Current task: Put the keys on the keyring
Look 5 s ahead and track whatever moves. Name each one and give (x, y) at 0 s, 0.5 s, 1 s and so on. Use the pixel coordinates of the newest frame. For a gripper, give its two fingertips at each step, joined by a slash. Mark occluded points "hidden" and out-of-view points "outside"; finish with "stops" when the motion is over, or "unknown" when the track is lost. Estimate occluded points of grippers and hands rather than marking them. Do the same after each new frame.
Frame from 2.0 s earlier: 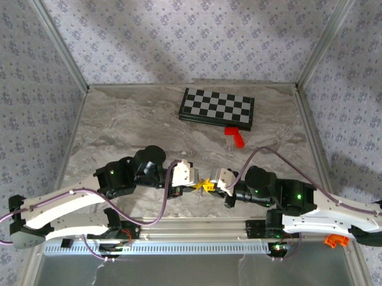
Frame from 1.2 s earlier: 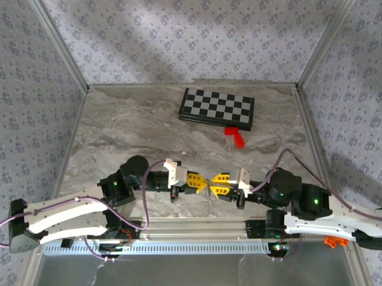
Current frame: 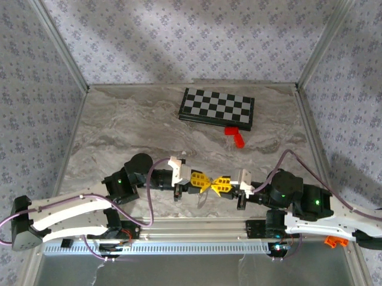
robot's left gripper: (210, 182)/(210, 183) (208, 176)/(208, 183) (207, 178)/(207, 184) (208, 178)/(208, 186) (208, 184)/(208, 184) (206, 184)/(206, 184) (204, 184)/(204, 185) stops

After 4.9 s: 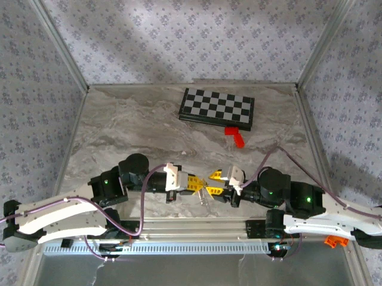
robot's right gripper: (206, 187)/(209, 178) (205, 191)/(207, 182) (205, 188)/(205, 187) (208, 187)/(208, 187) (210, 189)/(210, 189) (208, 191)/(209, 184) (209, 193)/(210, 184) (207, 191)/(207, 190) (204, 191)/(204, 191) (210, 197)/(211, 186) (208, 197)/(209, 188)

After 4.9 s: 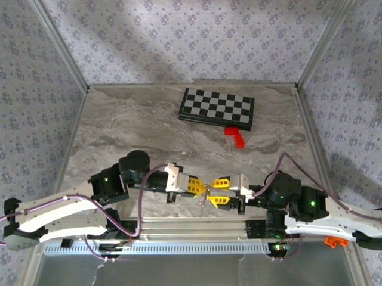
robot's left gripper: (205, 188)/(205, 188) (205, 188)/(205, 188) (207, 188)/(207, 188) (206, 181)/(207, 185) (206, 180)/(207, 185) (209, 186)/(209, 188) (209, 185)/(209, 186) (209, 188)/(209, 188) (212, 188)/(212, 188) (211, 178)/(212, 185) (209, 185)/(209, 185)
robot's right gripper: (208, 197)/(209, 187) (207, 195)/(208, 190) (208, 190)/(208, 190) (209, 185)/(209, 184) (210, 187)/(210, 187) (210, 189)/(210, 188) (210, 188)/(210, 187) (207, 191)/(208, 188) (210, 190)/(210, 190) stops

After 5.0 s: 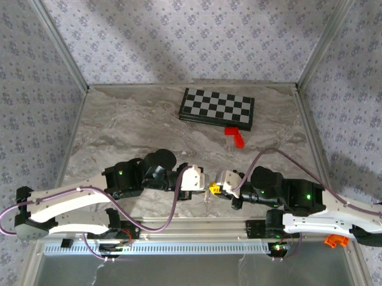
robot's right gripper: (210, 187)/(210, 187) (212, 186)/(213, 183) (212, 187)/(212, 186) (209, 190)/(210, 184) (208, 195)/(209, 186) (204, 197)/(205, 189) (205, 191)/(205, 191) (207, 189)/(207, 188) (209, 189)/(209, 189) stops

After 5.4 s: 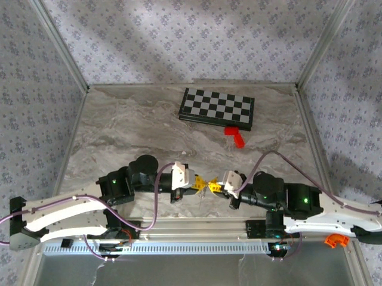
metal key organizer with rings: (202, 195) (201, 191) (202, 166) (196, 150) (187, 145) (182, 146) (183, 151) (189, 157) (191, 161) (194, 164) (198, 169)
key with yellow tag: (213, 185) (208, 179) (208, 158) (198, 141) (188, 135) (184, 134) (187, 142) (193, 152) (200, 159) (207, 169) (214, 179)
robot's left gripper: (205, 184)/(205, 184) (192, 173)/(197, 188) (175, 163)/(188, 185) (172, 164)/(186, 185) (170, 164)/(185, 184) (169, 164)/(184, 183) (169, 163)/(184, 183) (168, 163)/(183, 182) (168, 163)/(183, 183) (169, 162)/(184, 182) (171, 164)/(186, 184)
robot's right gripper: (209, 185)/(209, 185) (208, 178)/(208, 177) (208, 159)/(209, 158) (198, 144)/(198, 144) (186, 135)/(186, 135) (182, 137)/(182, 136) (186, 142)/(187, 142) (193, 154)/(193, 154) (200, 160)/(200, 160) (208, 171)/(209, 171) (216, 181)/(216, 181)

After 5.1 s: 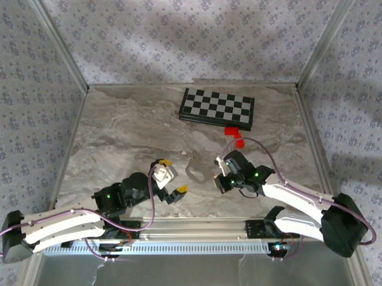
metal key organizer with rings: (199, 170) (202, 175) stops
key with yellow tag: (215, 181) (220, 188) (221, 192) (220, 195) (220, 196) stops
robot's left gripper: (171, 164)/(186, 184) (174, 163)/(188, 183) (174, 162)/(188, 182) (174, 161)/(189, 182) (174, 161)/(189, 181) (174, 161)/(189, 181) (173, 159)/(189, 179) (152, 150)/(173, 161) (117, 150)/(142, 152) (100, 156)/(124, 153) (94, 160)/(117, 154)
robot's right gripper: (216, 182)/(216, 182) (220, 189)/(220, 189) (221, 192)/(221, 192) (220, 196)/(220, 196) (220, 196)/(220, 196) (219, 196)/(222, 195) (219, 193)/(226, 192) (223, 183)/(236, 180) (236, 167)/(257, 166) (256, 155)/(279, 160) (262, 151)/(285, 155)

